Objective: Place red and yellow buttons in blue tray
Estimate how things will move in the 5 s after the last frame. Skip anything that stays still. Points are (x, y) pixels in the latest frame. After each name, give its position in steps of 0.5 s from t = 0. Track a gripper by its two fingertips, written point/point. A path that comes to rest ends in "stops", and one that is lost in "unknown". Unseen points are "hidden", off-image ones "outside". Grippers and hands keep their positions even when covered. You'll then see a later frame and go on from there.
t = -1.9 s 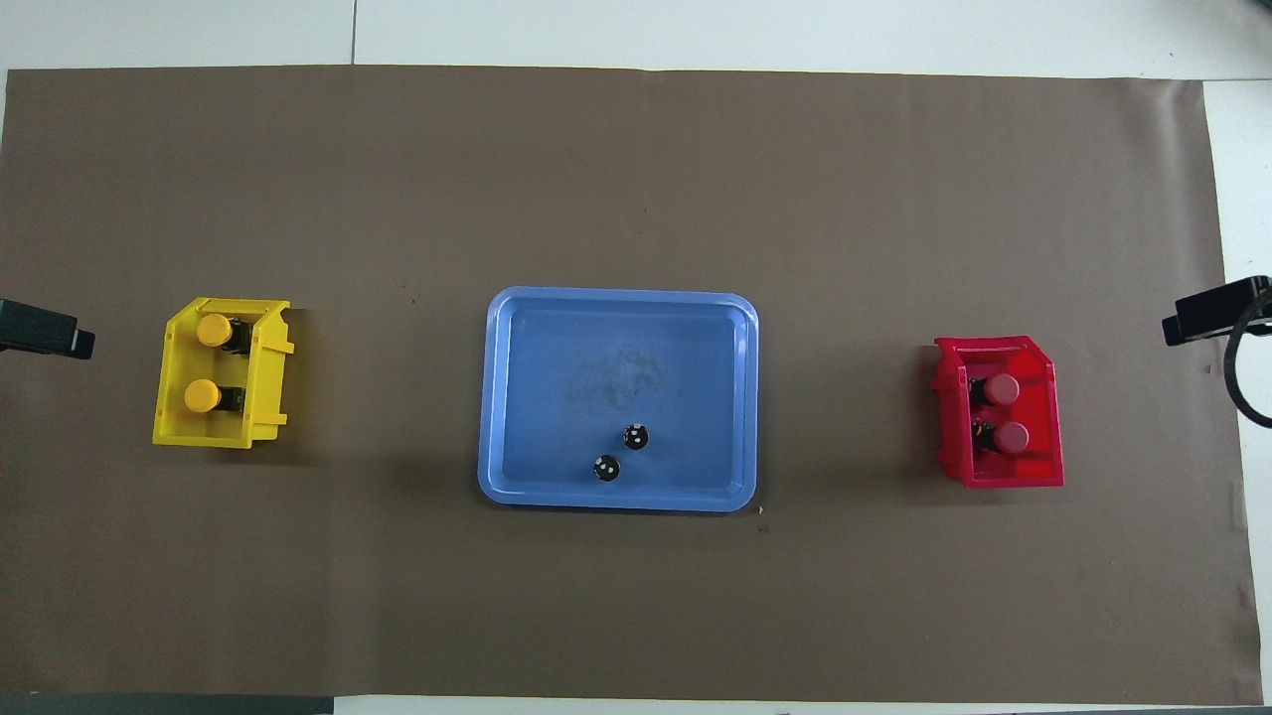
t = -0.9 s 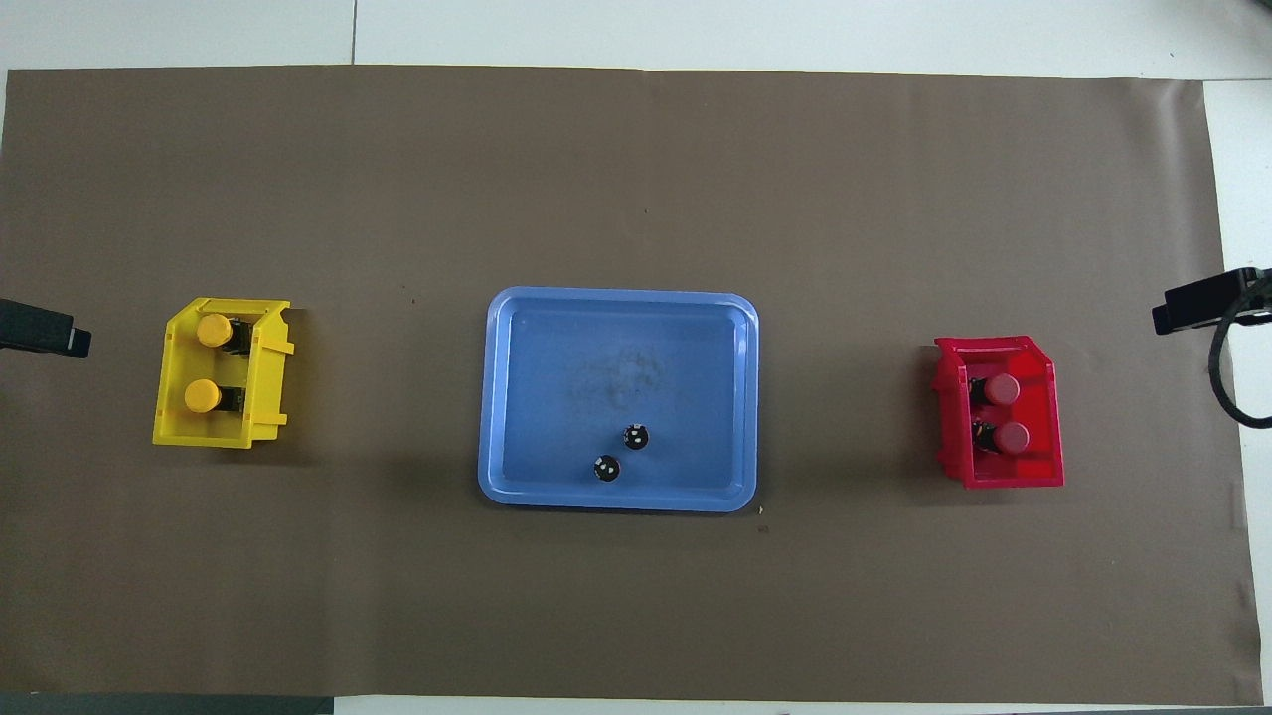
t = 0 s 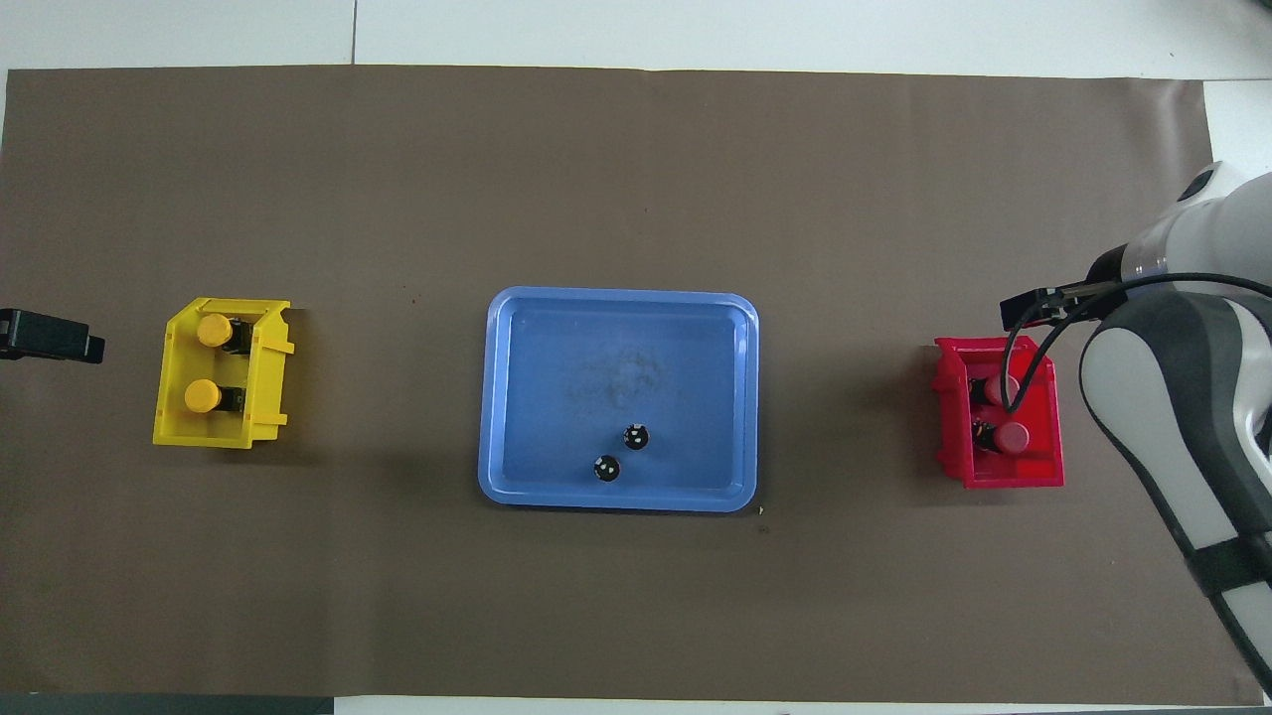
yellow push button: (213, 397) (213, 397) (213, 397) (213, 397) (213, 397) (213, 397) (213, 397) (193, 385) (164, 378) (187, 374) (239, 375)
red push button: (996, 389) (996, 389) (996, 389) (996, 389) (996, 389) (996, 389) (996, 389) (997, 386) (933, 355) (732, 327) hidden
robot's left gripper: (89, 348)/outside (143, 369)/(56, 369) (180, 379)/(110, 378) (206, 381)/(146, 381) (219, 383)/(160, 383) (228, 389)/(172, 390) (219, 388)/(187, 389) (197, 375)/(163, 376) (139, 366)/(101, 368) (158, 364)/(120, 367) (250, 359)/(211, 365)
robot's right gripper: (1087, 310)/(1009, 319) (1056, 333)/(996, 341) (1042, 345)/(986, 352) (1031, 360)/(977, 367) (1029, 367)/(976, 375) (1024, 376)/(973, 384) (1020, 378)/(977, 386) (1024, 379)/(993, 386) (1046, 319)/(1010, 328) (776, 291)/(737, 288) (672, 321)/(638, 319)

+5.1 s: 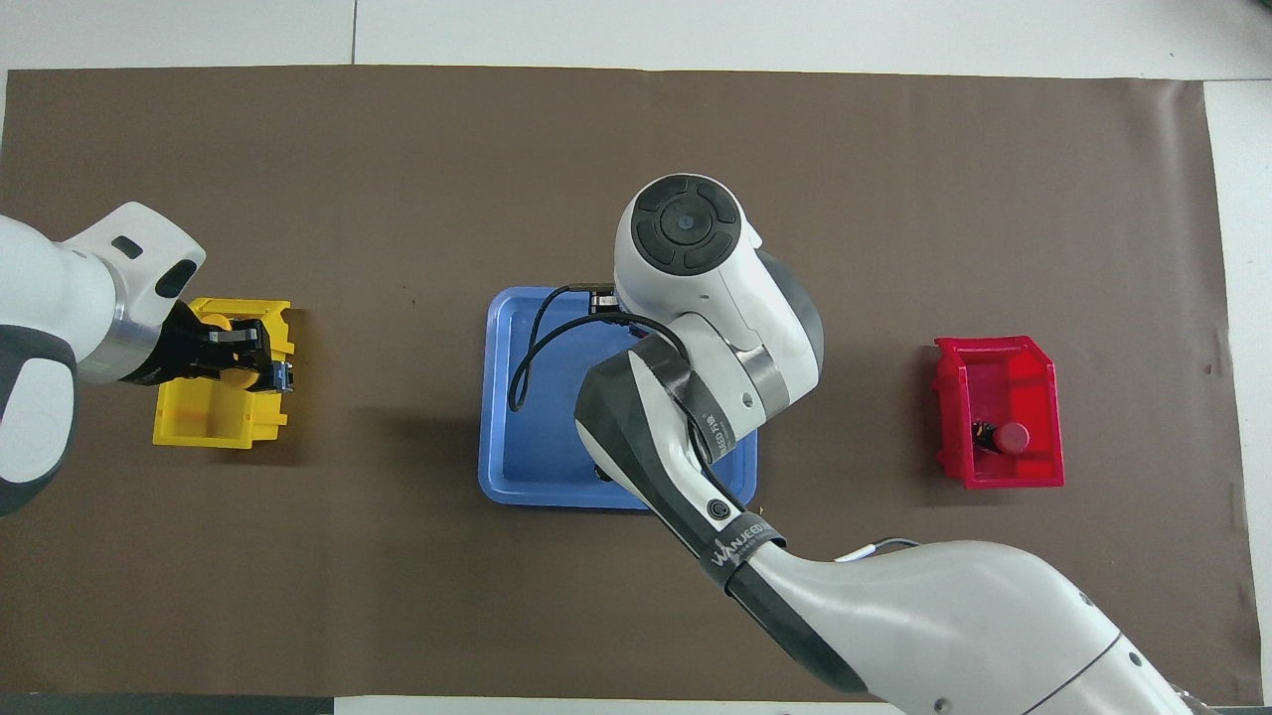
yellow push button: (256, 375) (310, 379) (396, 379) (475, 380) (526, 378) (568, 358) (579, 349) stops
robot's left gripper: (259, 359)/(221, 366) (314, 363)/(276, 372) (408, 360)/(372, 370) (482, 365)/(448, 376) (537, 362)/(503, 371) (579, 342)/(547, 349) (588, 334)/(557, 340) (592, 331)/(561, 337) (600, 331)/(558, 340) (609, 325)/(546, 338) (448, 328)/(355, 341)
robot's right gripper: (671, 321)/(637, 319) (671, 335)/(638, 334) (679, 338)/(625, 336) (823, 261)/(739, 260) (1033, 333)/(951, 338) (1040, 369)/(982, 373) (1033, 399)/(979, 404) (1038, 413)/(988, 419) (1033, 418)/(987, 425) (1033, 426)/(988, 433) (1035, 430)/(990, 438)

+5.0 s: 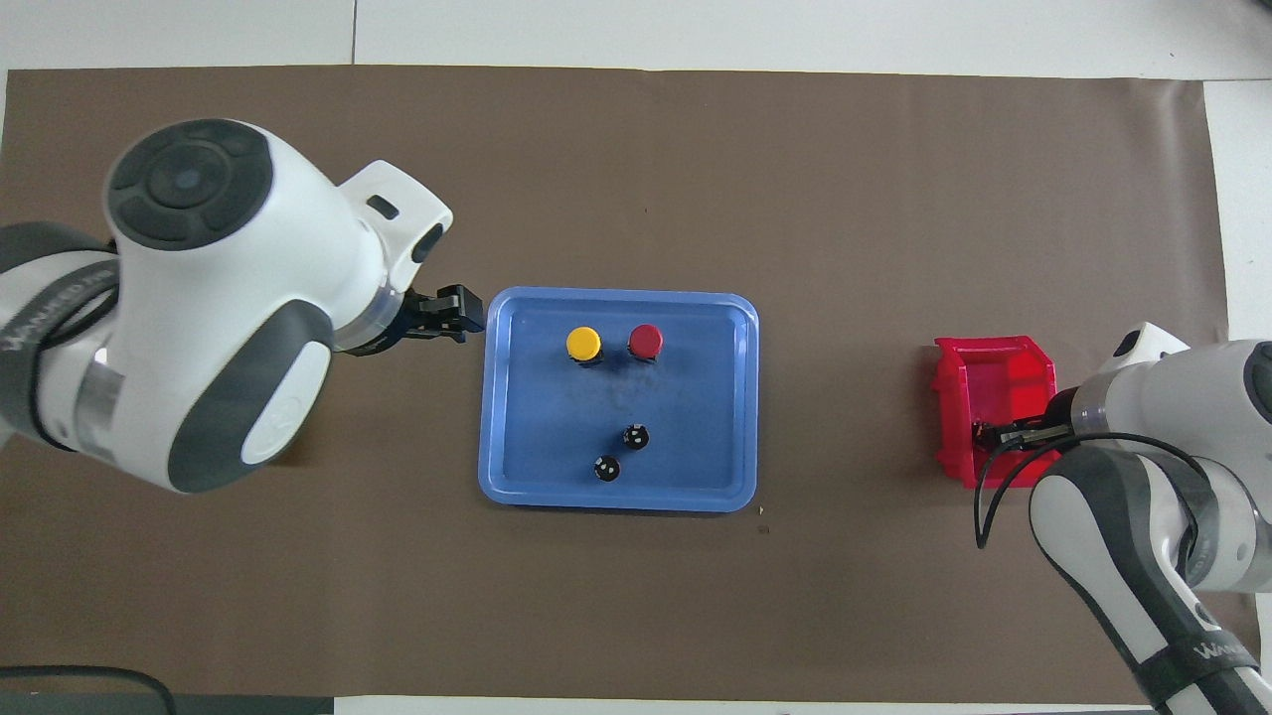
yellow push button: hidden (223, 332) (223, 332) (223, 332) (223, 332) (223, 332) (223, 332) (220, 331) (182, 320) (281, 308) (433, 326)
red push button: (1004, 437) (1004, 436) (1005, 433) (1015, 393) (864, 351) (746, 346) (721, 348) (711, 350) stops
robot's left gripper: (448, 328)/(355, 341) (230, 320)/(137, 332) (223, 334)/(150, 344) (231, 328)/(175, 336) (225, 320)/(173, 329) (227, 316)/(177, 324) (237, 316)/(189, 324) (232, 320)/(199, 326) (171, 300)/(133, 308) (297, 286)/(257, 294) (479, 310)/(442, 318)
robot's right gripper: (1035, 430)/(990, 438) (1038, 434)/(997, 441) (1025, 429)/(993, 435) (1066, 388)/(1029, 397) (859, 348)/(818, 347) (758, 344)/(723, 340) (742, 344)/(709, 341) (729, 349)/(696, 346) (732, 350)/(695, 347) (757, 311)/(704, 304) (959, 279)/(877, 273)

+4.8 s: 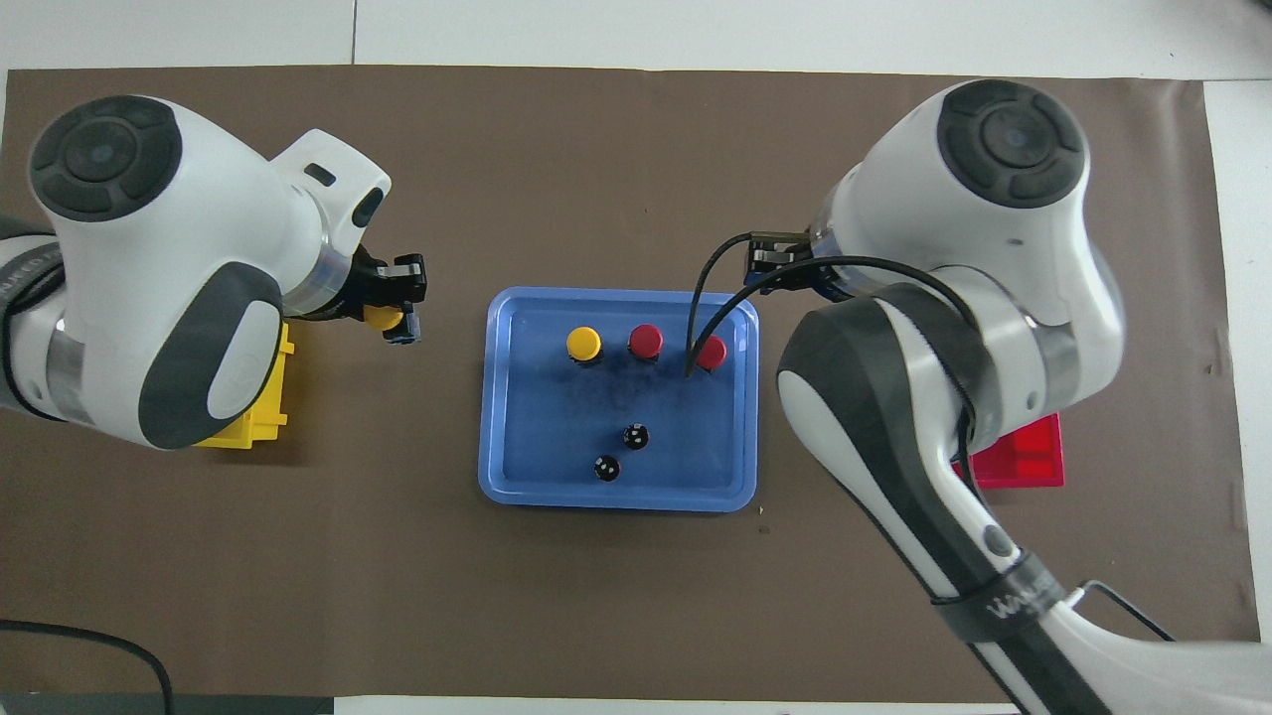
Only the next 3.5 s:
yellow push button: (392, 320) (492, 334) (526, 346) stops
robot's left gripper: (405, 299)/(366, 307) (539, 318)/(504, 325) (537, 326)/(504, 333) (534, 329)/(502, 336) (540, 326)/(495, 336) (543, 318)/(470, 334) (427, 303)/(340, 322) (143, 287)/(40, 298)
robot's right gripper: (835, 290)/(770, 284) (1109, 316)/(1001, 308) outside/(1199, 320) outside/(1201, 341) outside/(1188, 344) outside/(1181, 334) stops

